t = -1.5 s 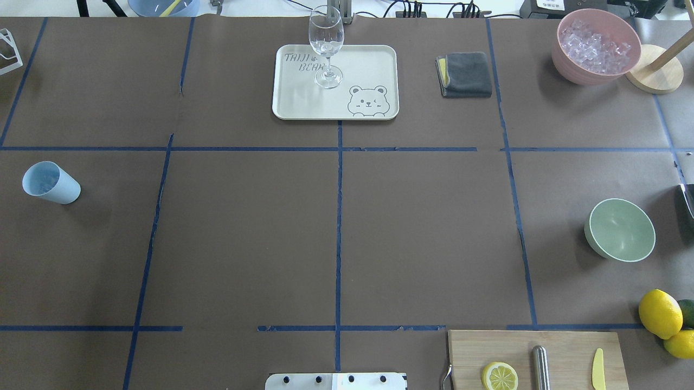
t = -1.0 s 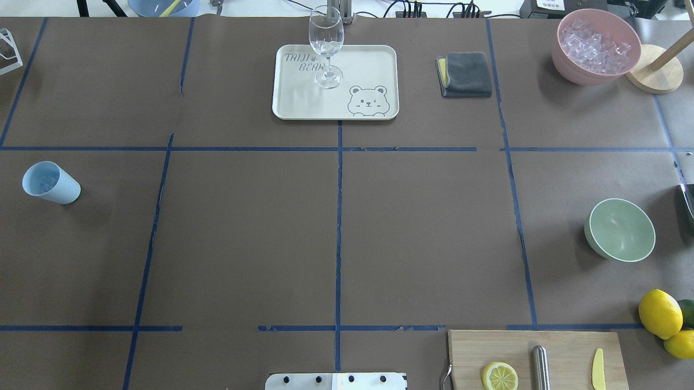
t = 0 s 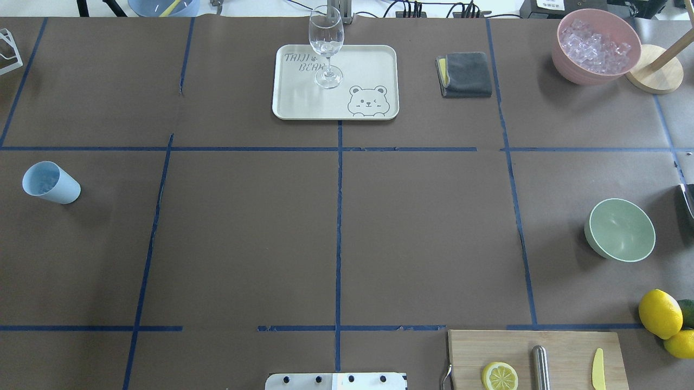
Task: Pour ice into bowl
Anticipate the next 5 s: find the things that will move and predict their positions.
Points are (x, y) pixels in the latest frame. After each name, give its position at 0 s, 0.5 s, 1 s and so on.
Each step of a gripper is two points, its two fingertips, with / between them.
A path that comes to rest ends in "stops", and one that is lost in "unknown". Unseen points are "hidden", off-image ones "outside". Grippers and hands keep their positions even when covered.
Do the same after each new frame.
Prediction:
green bowl: (619, 230) (619, 230) (619, 230) (619, 230) (619, 230) (619, 230) (615, 227) (605, 221) (561, 200) (475, 161) (351, 158)
robot's right gripper: outside outside (669, 191)/outside (648, 193)/(679, 184) (643, 187)/(675, 181) (629, 194)/(658, 189) (613, 212)/(640, 205) (616, 221)/(620, 219) (594, 194)/(595, 194) (501, 155)/(503, 155) (379, 162)/(381, 162)

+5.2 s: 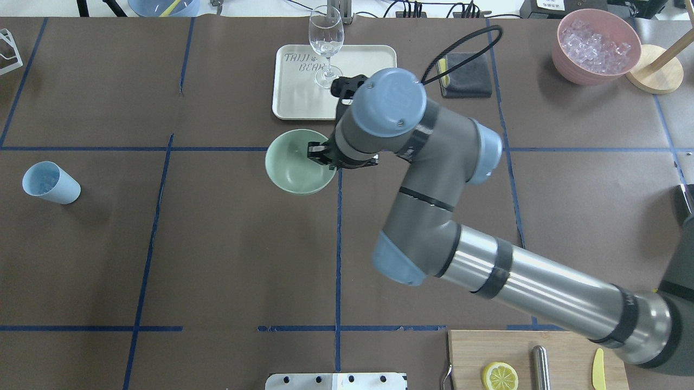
green bowl: (300, 161) (261, 192) (245, 204) stops
robot's left gripper: outside outside outside outside outside outside outside outside/(3, 154) (1, 184)/(41, 190) (4, 202)/(48, 206) (16, 191)/(60, 194)
robot's right gripper: (334, 166)/(336, 167) (279, 198)/(281, 198) (264, 204)/(276, 205) (257, 172)/(300, 176) (357, 121)/(403, 117) (532, 91)/(572, 75) outside outside stops

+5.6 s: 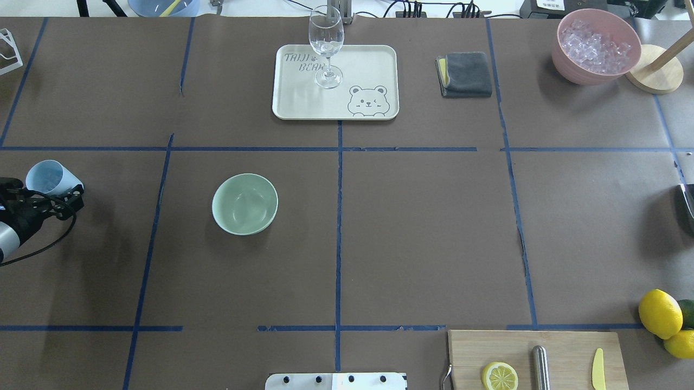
light blue cup: (54, 181) (54, 181) (54, 181) (53, 179) (53, 178) (54, 176) (63, 169) (75, 154) (86, 137) (109, 130) (145, 138)
small batch of ice cubes: hidden hidden hidden hidden hidden hidden (67, 173) (76, 158) (87, 141) (109, 133) (145, 141)
robot's left gripper: (40, 186)/(81, 188) (42, 186)/(82, 188) (41, 183)/(81, 185) (42, 179)/(83, 181) (45, 179)/(85, 181) (52, 177)/(82, 179) (60, 170)/(89, 176) (79, 147)/(106, 159) (93, 133)/(121, 147) (101, 123)/(131, 137) (141, 131)/(170, 147)

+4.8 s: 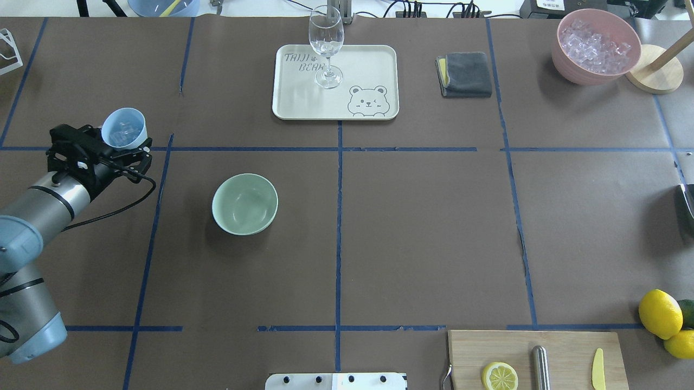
light blue cup: (126, 130) (164, 149) (192, 169) (196, 169) (196, 169) (198, 171) (198, 172) (200, 177) (201, 176) (206, 176) (206, 182)
small batch of ice cubes: (126, 133) (164, 151) (191, 170) (197, 172) (202, 176) (209, 182) (233, 195) (249, 210) stops
robot's left gripper: (123, 125)/(152, 140) (153, 141)/(181, 159) (178, 150)/(199, 171) (185, 147)/(197, 170) (191, 146)/(195, 168) (200, 151)/(197, 170) (201, 153)/(194, 171) (205, 158)/(196, 175) (206, 159)/(198, 175) (204, 151)/(204, 170) (205, 158)/(218, 180)

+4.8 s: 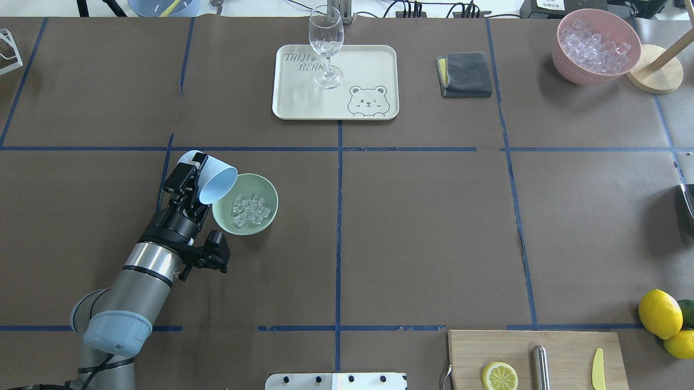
light blue cup: (208, 177) (204, 188) (194, 193) (153, 187) (84, 174) (42, 172) (33, 176) (43, 186) (55, 196) (60, 200) (59, 200)
robot's left gripper: (205, 153)/(211, 174) (203, 168)/(224, 192) (195, 176)/(222, 196) (163, 178)/(191, 194) (88, 169)/(116, 176) (34, 167)/(65, 171) (27, 172)/(58, 175) (42, 184)/(71, 187) (53, 192)/(82, 196) (49, 195)/(89, 202) (33, 178)/(74, 190)

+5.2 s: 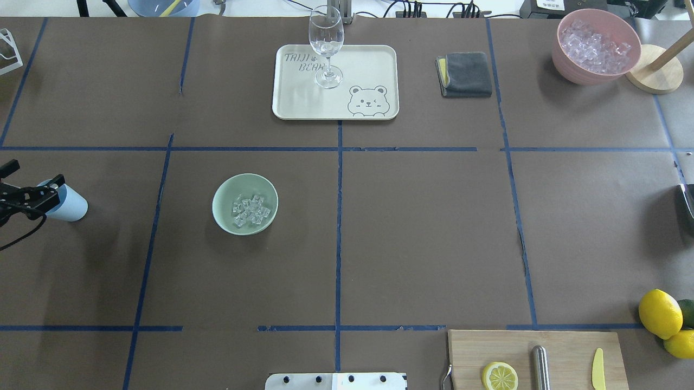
robot's left gripper: (19, 162)/(62, 176) outside/(5, 149) outside outside outside outside outside stops
robot's right gripper: outside outside outside outside (687, 142)/outside (520, 138)/(560, 138) (358, 157)/(403, 160) (261, 173)/(306, 178) (256, 198)/(295, 201) (266, 205)/(287, 206) (272, 203)/(274, 203)

